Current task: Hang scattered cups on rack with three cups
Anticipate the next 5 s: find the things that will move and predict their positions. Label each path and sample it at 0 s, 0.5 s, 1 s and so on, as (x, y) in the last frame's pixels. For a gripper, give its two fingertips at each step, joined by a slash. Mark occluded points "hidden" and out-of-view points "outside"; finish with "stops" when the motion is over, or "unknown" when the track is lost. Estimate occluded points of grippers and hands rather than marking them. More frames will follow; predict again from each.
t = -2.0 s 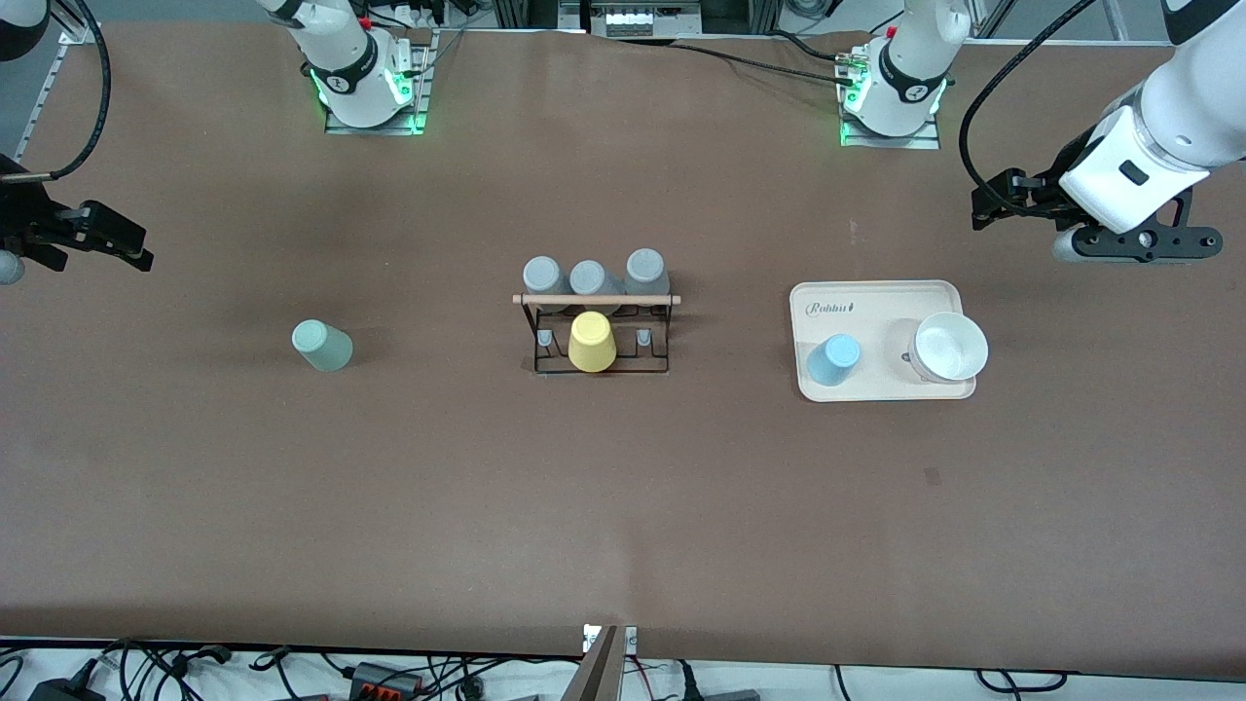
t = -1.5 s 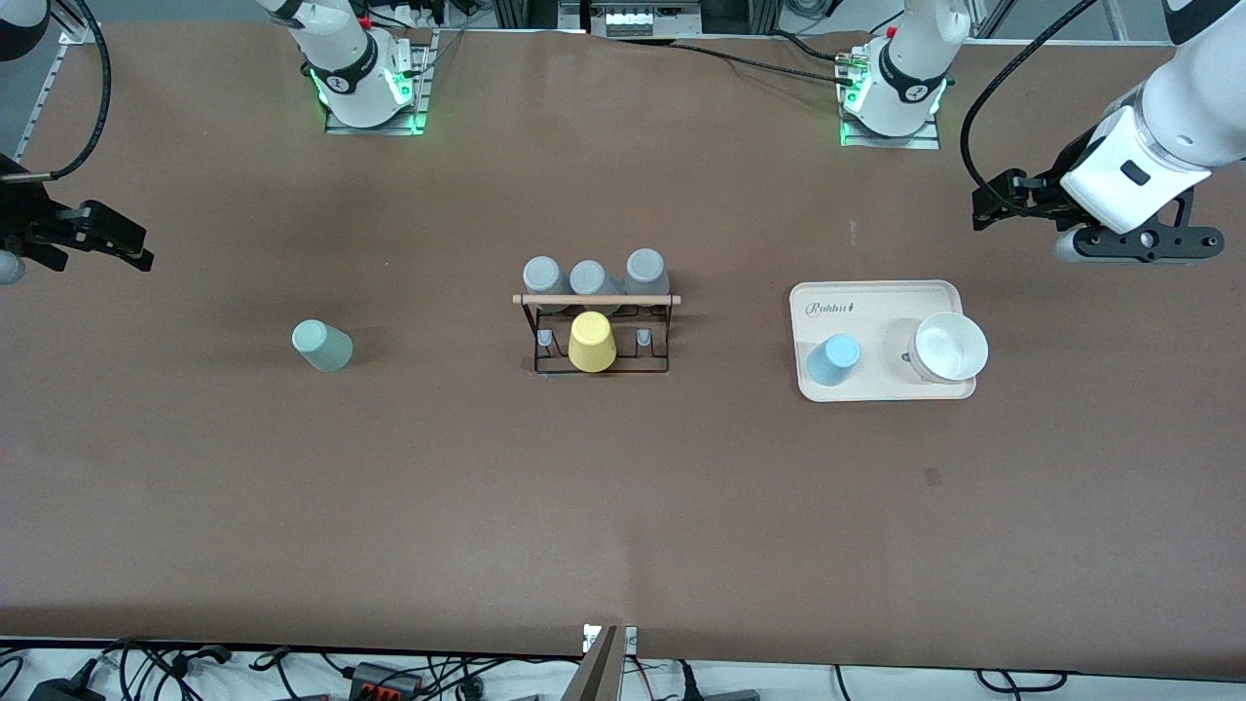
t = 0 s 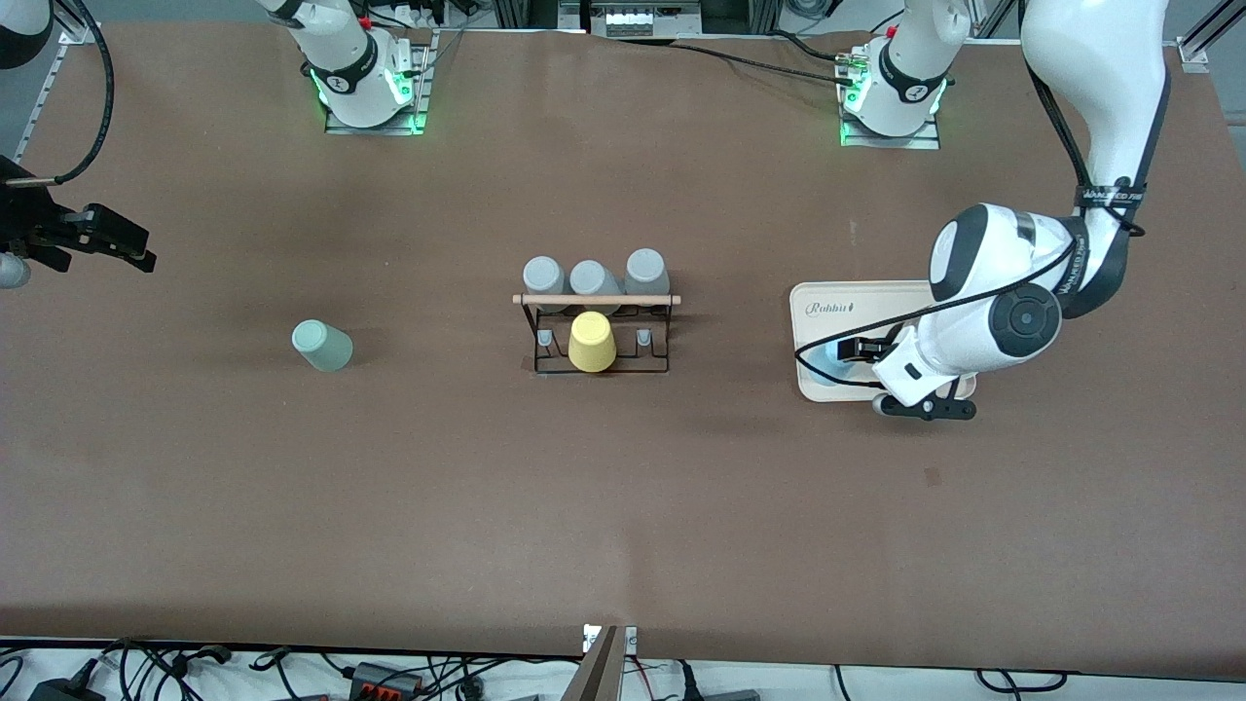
blue cup: (833, 360) hidden hidden hidden (780, 345) (713, 334) (685, 336) (657, 338) hidden (641, 341) (642, 342)
robot's left gripper: (847, 355)/(902, 359) (819, 349)/(871, 353) (810, 352)/(858, 356) (817, 355)/(852, 358) (754, 326)/(794, 327) (698, 329)/(737, 325) (646, 343)/(685, 338) (632, 333)/(671, 331) (637, 337)/(675, 336) (638, 342)/(695, 340) (781, 348)/(847, 334)
robot's right gripper: (71, 265)/(149, 266) (70, 264)/(149, 265) (72, 267)/(150, 268) (74, 267)/(151, 268) (100, 284)/(174, 284) (108, 286)/(181, 286) (136, 299)/(205, 298) (138, 292)/(207, 292) (146, 292)/(212, 291) stops

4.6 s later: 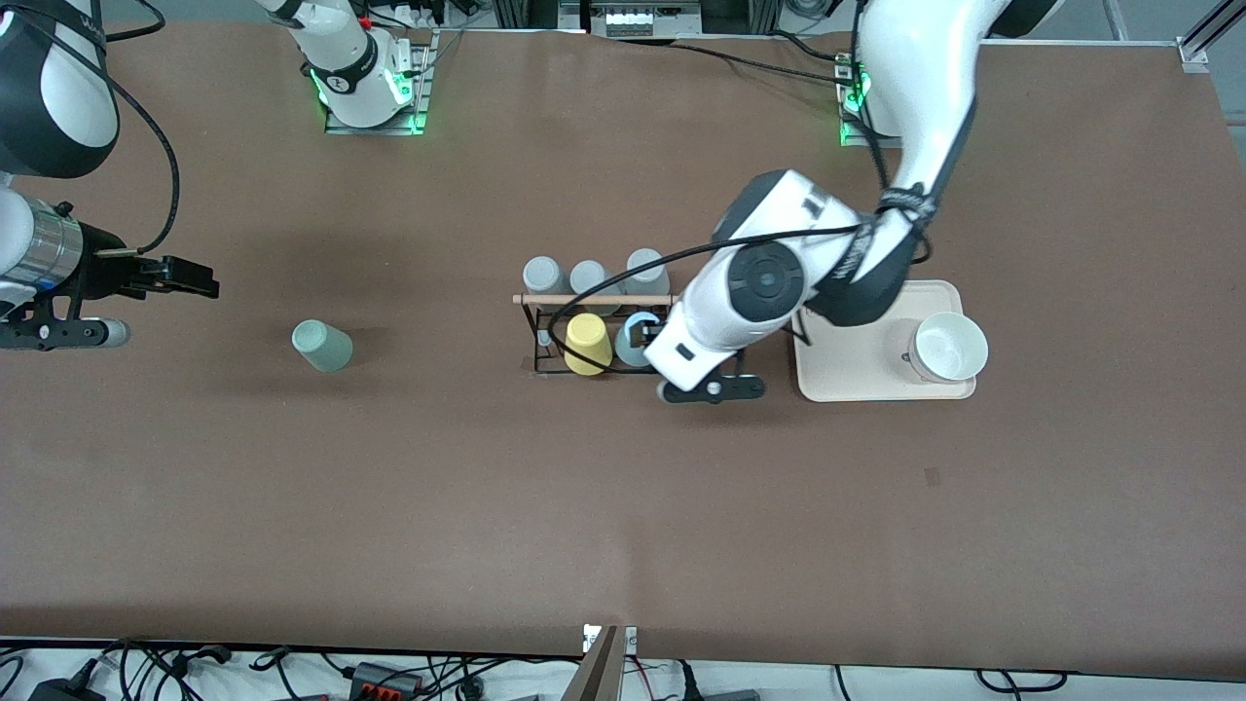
mint green cup: (321, 345) (321, 345) (321, 345) (321, 345) (321, 345) (321, 345) (321, 345) (320, 352) (322, 367) (397, 358) (471, 349)
robot's left gripper: (648, 342)/(707, 339) (805, 330)/(872, 316) (879, 301)/(947, 280) (875, 287)/(944, 271) (876, 275)/(946, 261) (882, 240)/(953, 230) (949, 236)/(1018, 229) (945, 231)/(1015, 225) (964, 228)/(1040, 223) stops
robot's right gripper: (146, 292)/(213, 291) (161, 295)/(227, 294) (234, 336)/(293, 334) (261, 348)/(315, 349) (275, 341)/(328, 342) (284, 340)/(335, 341) (289, 340)/(339, 341) (295, 347)/(330, 348) (288, 365)/(330, 360) (385, 360)/(428, 346) (439, 340)/(483, 332)

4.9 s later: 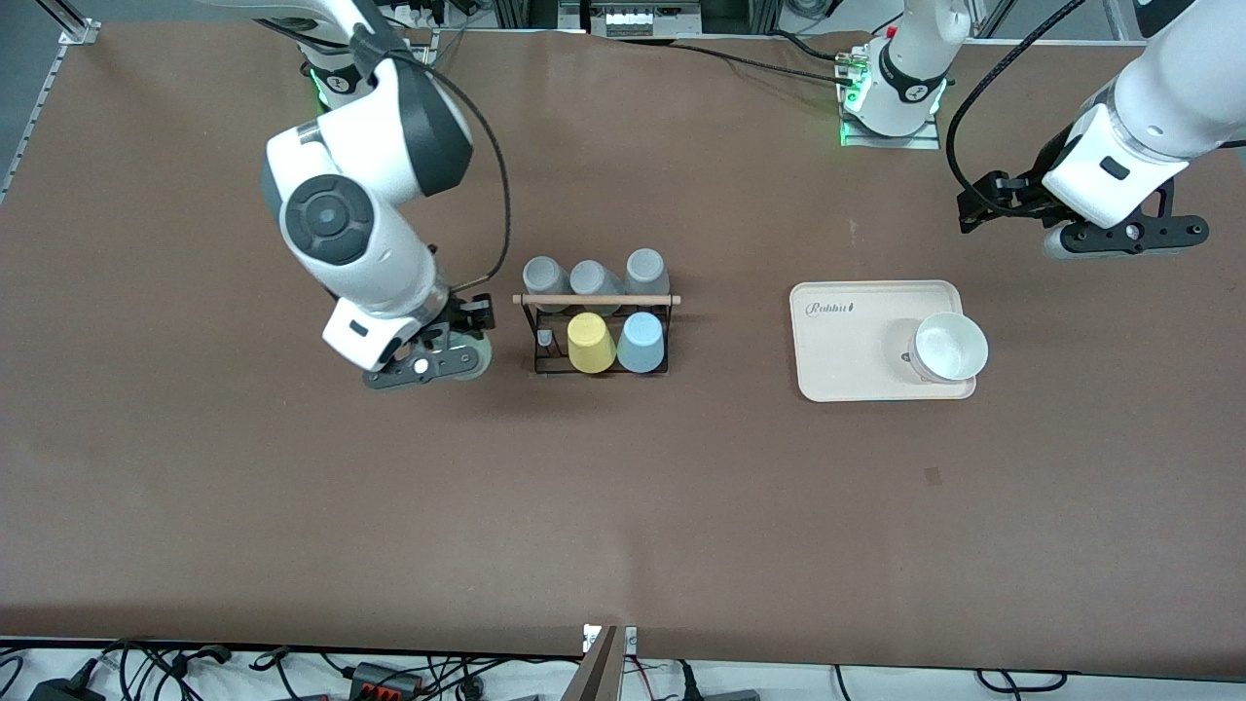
mint green cup: (463, 350) (532, 341) (536, 341) (539, 341) stops
robot's right gripper: (430, 343)/(475, 334) (500, 330)/(543, 323) (502, 331)/(544, 325) (510, 327)/(551, 322) (513, 328)/(553, 323) (515, 332)/(554, 327) (521, 341)/(559, 337) (511, 347)/(568, 344) (419, 373)/(482, 378) (214, 380)/(281, 391) (84, 341)/(161, 354)

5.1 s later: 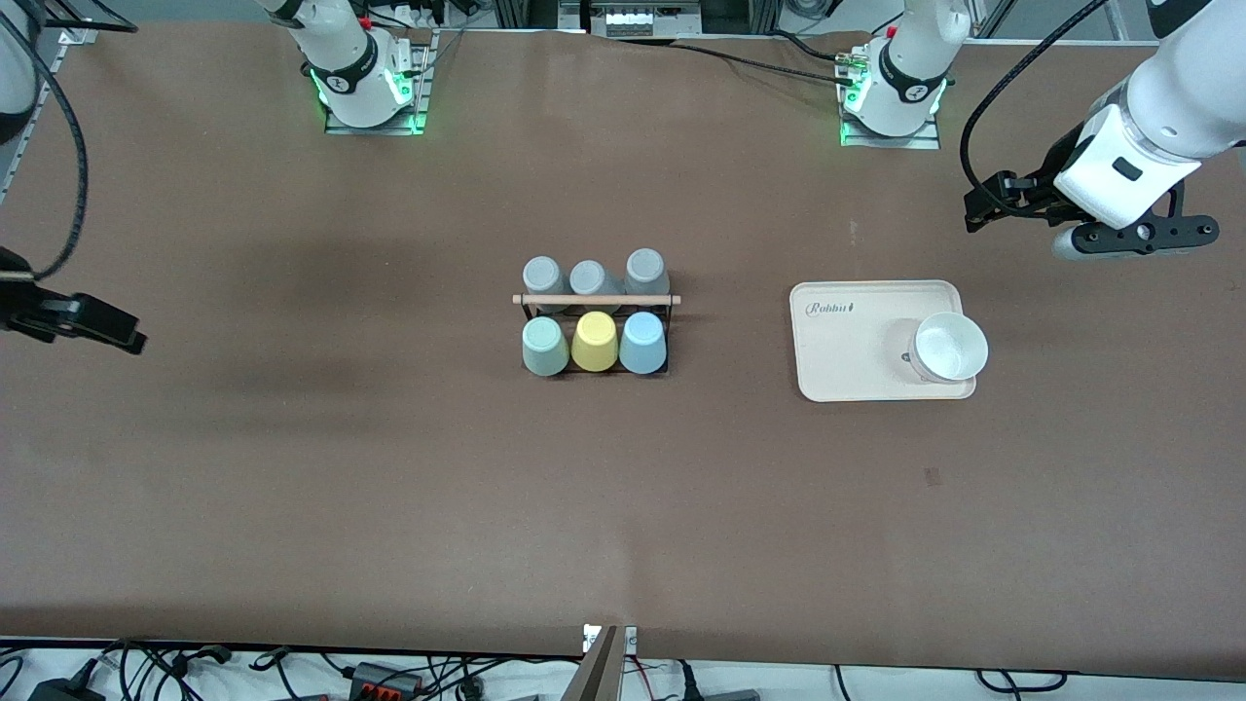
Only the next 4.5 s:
robot's right gripper: (63, 335)/(142, 347) (7, 313)/(94, 319) (50, 275)/(130, 280) (62, 261)/(141, 264) (59, 260)/(140, 263) (60, 260)/(140, 262) (56, 256)/(135, 260) (60, 254)/(139, 257) (68, 253)/(146, 256) unknown

